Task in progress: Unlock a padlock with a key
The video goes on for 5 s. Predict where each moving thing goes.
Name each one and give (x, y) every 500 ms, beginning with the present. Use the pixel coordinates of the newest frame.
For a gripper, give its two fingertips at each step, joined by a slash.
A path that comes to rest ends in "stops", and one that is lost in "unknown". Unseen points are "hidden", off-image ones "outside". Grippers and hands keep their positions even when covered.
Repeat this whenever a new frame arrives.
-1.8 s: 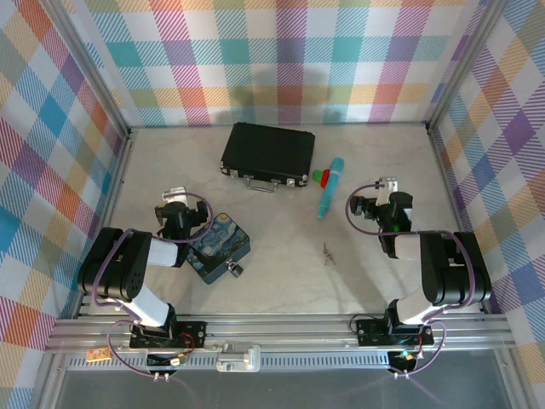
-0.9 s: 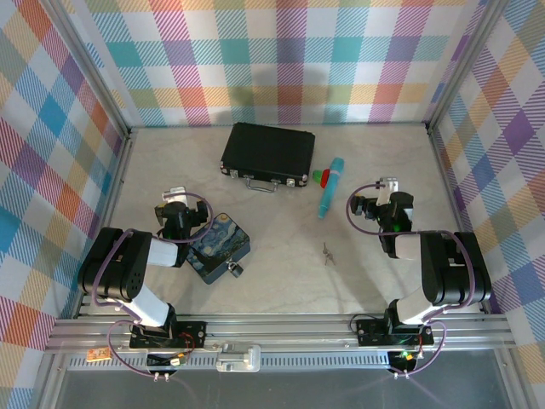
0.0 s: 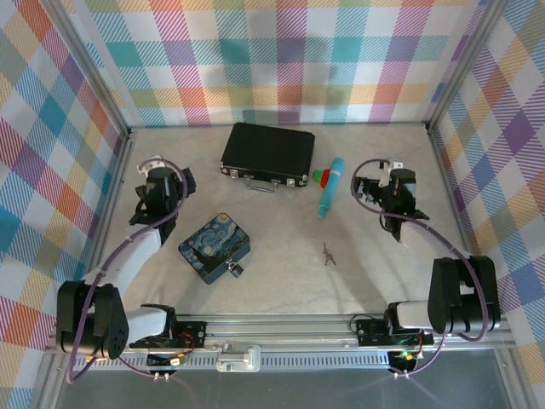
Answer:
blue painted tin box: (215, 248) (215, 248) (229, 239) (252, 226) (262, 218) stops
small metal padlock: (235, 269) (235, 269) (245, 261) (267, 247) (279, 239) stops
silver keys on a ring: (328, 255) (328, 255) (328, 255) (328, 255) (328, 255) (328, 255) (327, 247) (324, 228) (320, 212) (313, 208) (309, 205)
left gripper: (146, 189)/(188, 176) (170, 226)/(198, 220) (207, 226)/(227, 233) (238, 218)/(256, 231) (243, 210)/(260, 223) (248, 204)/(262, 216) (262, 196)/(272, 209) (272, 191)/(283, 202) (284, 186)/(294, 195) (299, 183)/(305, 192) (305, 182)/(310, 191)
right gripper: (353, 181)/(356, 196) (326, 203)/(326, 216) (327, 210)/(327, 224) (330, 219)/(329, 233) (328, 234)/(328, 248) (325, 245)/(326, 255) (324, 241)/(325, 247) (323, 223)/(324, 228) (321, 208)/(321, 212) (313, 205)/(313, 208) (308, 202)/(309, 206)

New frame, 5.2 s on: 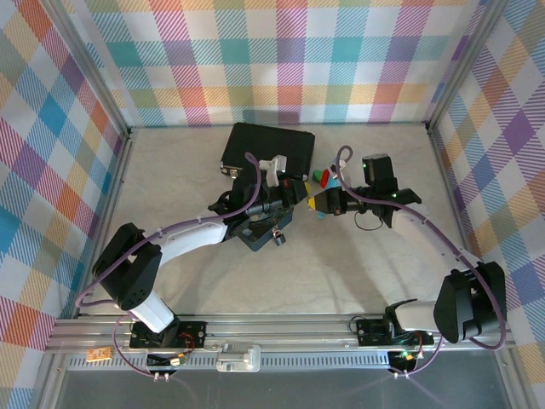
silver keys on a ring: (307, 204) (307, 199) (307, 196) (307, 195) (305, 191) hidden hidden hidden hidden hidden (305, 190)
left gripper: (306, 182)/(311, 192) (306, 181)/(309, 193) (308, 178)/(310, 188) (310, 177)/(311, 183) (307, 176)/(308, 182) stops
right gripper: (307, 200)/(308, 204) (312, 200)/(313, 206) (308, 196)/(309, 201) (307, 195)/(307, 199) (306, 192)/(307, 196) (306, 191)/(307, 195) (306, 190)/(307, 195) (307, 190)/(307, 194) stops

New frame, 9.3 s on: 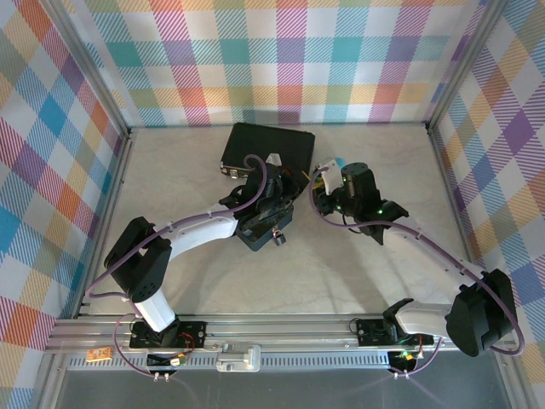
left gripper: (307, 174)/(310, 180) (308, 170)/(311, 177) (310, 166)/(312, 175) (312, 163)/(313, 172) (310, 162)/(311, 171) (309, 162)/(310, 170) (308, 162)/(309, 170) (295, 169)/(297, 178) (272, 181)/(278, 192) (257, 197)/(265, 210) (267, 226)/(275, 238)
right gripper: (313, 184)/(313, 188) (313, 183)/(314, 187) (314, 182)/(315, 186) (314, 181)/(315, 185) (312, 180)/(312, 184) (309, 179)/(309, 183) (306, 179)/(306, 183) (303, 186)/(304, 190) (302, 197)/(303, 201) (300, 207)/(301, 210) (291, 211)/(292, 214)

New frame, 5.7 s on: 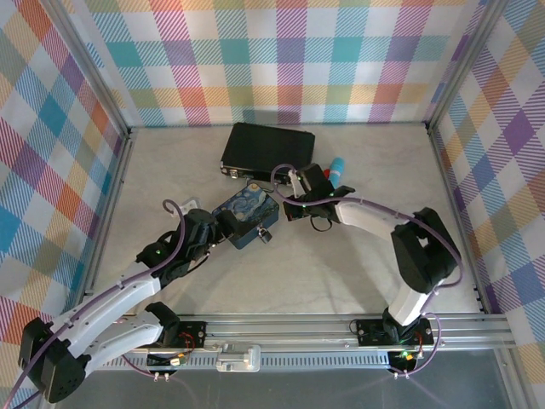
blue painted tin box: (245, 216) (245, 216) (245, 215) (245, 213) (244, 210) (243, 211) (242, 212) (240, 211) (238, 210) stops
left gripper: (231, 216)/(238, 229) (267, 237)/(280, 249) (275, 230)/(292, 242) (270, 227)/(287, 239) (267, 224)/(282, 236) (261, 226)/(272, 236) (257, 229)/(265, 236) (252, 231)/(259, 237) (248, 232)/(254, 238) stops
right gripper: (285, 212)/(286, 216) (317, 222)/(318, 225) (320, 222)/(320, 226) (320, 222)/(321, 226) (319, 222)/(320, 225) (312, 223)/(313, 227) (306, 226)/(306, 229) stops

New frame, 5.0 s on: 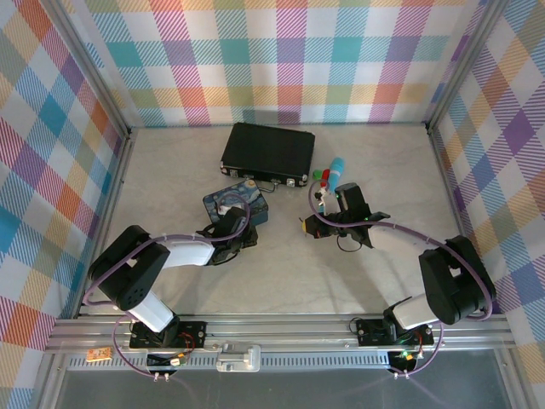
silver keys on a ring: (303, 226) (296, 230) (273, 243) (269, 245) (267, 244) (267, 244) (267, 244) (266, 242) (266, 240) (266, 237) (266, 235)
left gripper: (245, 230)/(252, 235) (250, 229)/(255, 235) (254, 221)/(259, 227) (255, 219)/(260, 225) (256, 219)/(261, 225) (256, 218)/(261, 224) (256, 218)/(261, 224) (256, 218)/(261, 224) (256, 215)/(261, 222) stops
right gripper: (302, 224)/(302, 228) (295, 228)/(295, 231) (270, 239)/(271, 242) (266, 239)/(267, 243) (264, 238)/(265, 241) (263, 237)/(264, 240) (263, 237)/(264, 240) (263, 235)/(264, 239) (262, 232)/(263, 236) (263, 230)/(264, 233) (265, 228)/(265, 231)

